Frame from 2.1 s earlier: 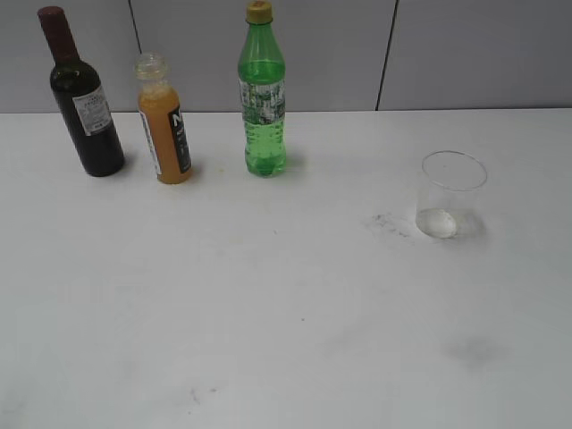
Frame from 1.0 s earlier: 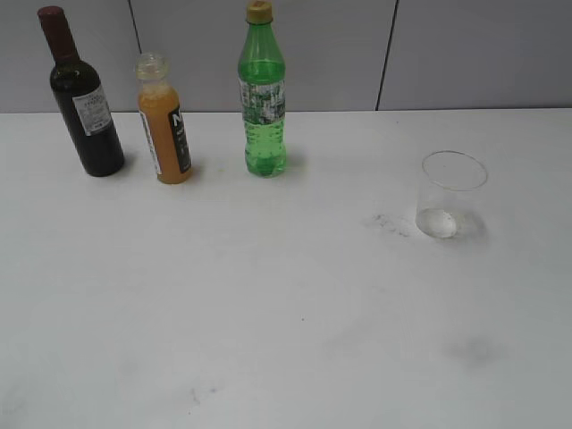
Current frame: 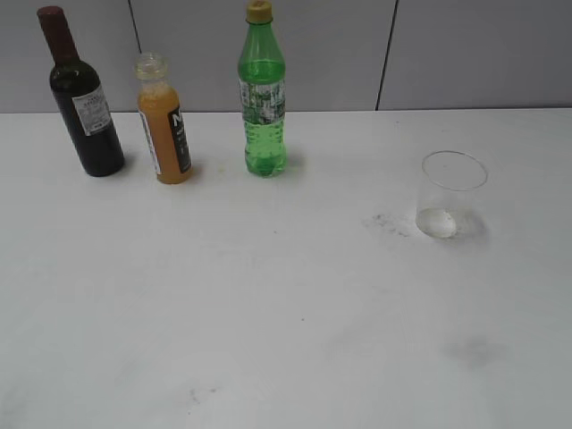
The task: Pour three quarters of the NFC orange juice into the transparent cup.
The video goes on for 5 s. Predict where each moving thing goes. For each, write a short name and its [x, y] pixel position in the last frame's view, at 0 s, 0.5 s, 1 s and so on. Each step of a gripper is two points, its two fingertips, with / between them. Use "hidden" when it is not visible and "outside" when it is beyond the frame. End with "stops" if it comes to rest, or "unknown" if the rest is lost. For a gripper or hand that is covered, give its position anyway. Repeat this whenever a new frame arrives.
robot's right gripper: outside outside outside [541, 109]/outside [477, 177]/[526, 164] [462, 226]/[507, 214] [444, 231]/[492, 216] [432, 231]/[476, 217] [423, 213]/[464, 199] [410, 219]/[449, 204] [412, 219]/[447, 205]

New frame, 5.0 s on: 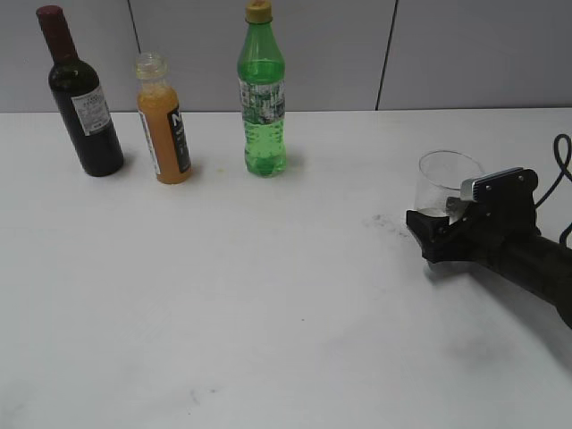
transparent plastic cup: [444, 194] [436, 188] [378, 184] [271, 196] [266, 213] [266, 231] [270, 235] [275, 234] [281, 233] stops
robot's right gripper: [412, 219]/[447, 205] [412, 216]/[444, 203] [368, 227]/[391, 200] [247, 238]/[265, 199] [214, 247]/[234, 211] [246, 256]/[266, 225] [267, 277]/[289, 237] [340, 255]/[360, 210] [427, 188]/[453, 142] [561, 46]/outside outside

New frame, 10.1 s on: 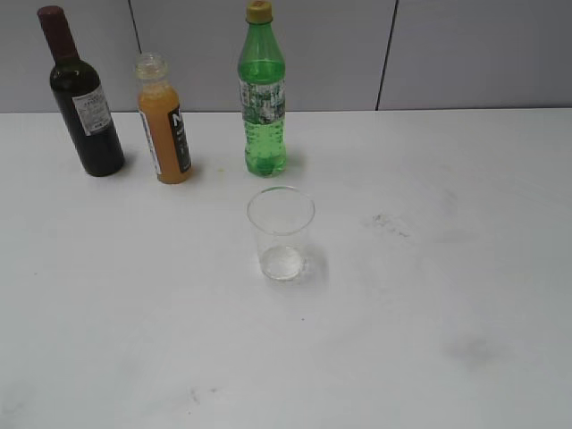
robot's left gripper: outside outside outside outside [3, 93]/[61, 100] [76, 140]/[123, 150] [138, 149]/[176, 157] [155, 152]/[195, 158] [168, 140]/[206, 145] [173, 131]/[207, 135] [180, 131]/[208, 135]

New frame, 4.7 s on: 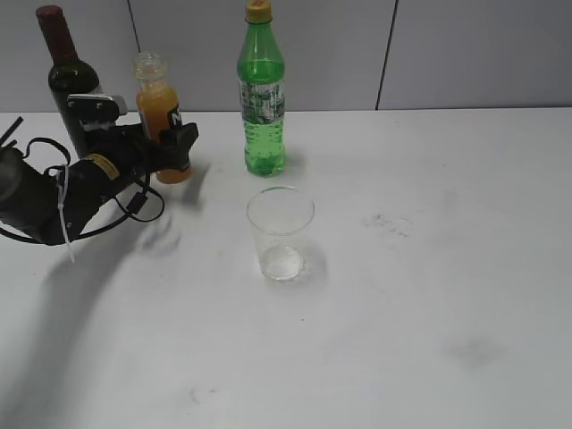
NFC orange juice bottle: [162, 122] [159, 128] [156, 134] [154, 149] [151, 168] [155, 178] [164, 179] [170, 181] [169, 175] [167, 167] [166, 159]
robot's left gripper: [175, 132]/[208, 135] [184, 132]/[210, 136] [167, 141]/[200, 155] [129, 159]/[164, 181] [134, 168]/[164, 197] [153, 171]/[177, 205] [169, 166]/[184, 203] [173, 166]/[181, 204] [172, 160]/[178, 198] [172, 149]/[177, 188] [169, 135]/[174, 174]

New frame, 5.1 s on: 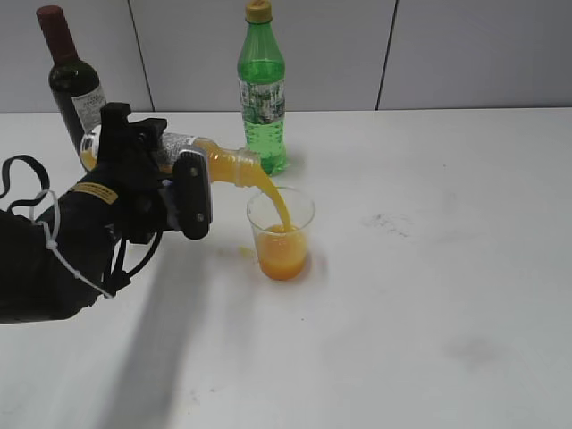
NFC orange juice bottle: [166, 158] [166, 157] [165, 155] [166, 154] [169, 154] [175, 149] [169, 139] [162, 129] stops
robot's left gripper: [169, 134]/[173, 173] [168, 133]/[173, 171] [168, 131]/[172, 170] [169, 130]/[173, 168] [174, 129]/[177, 167] [173, 129]/[185, 167] [155, 130]/[194, 148] [148, 115]/[182, 122] [172, 134]/[202, 140] [163, 128]/[206, 136] [149, 64]/[199, 73]

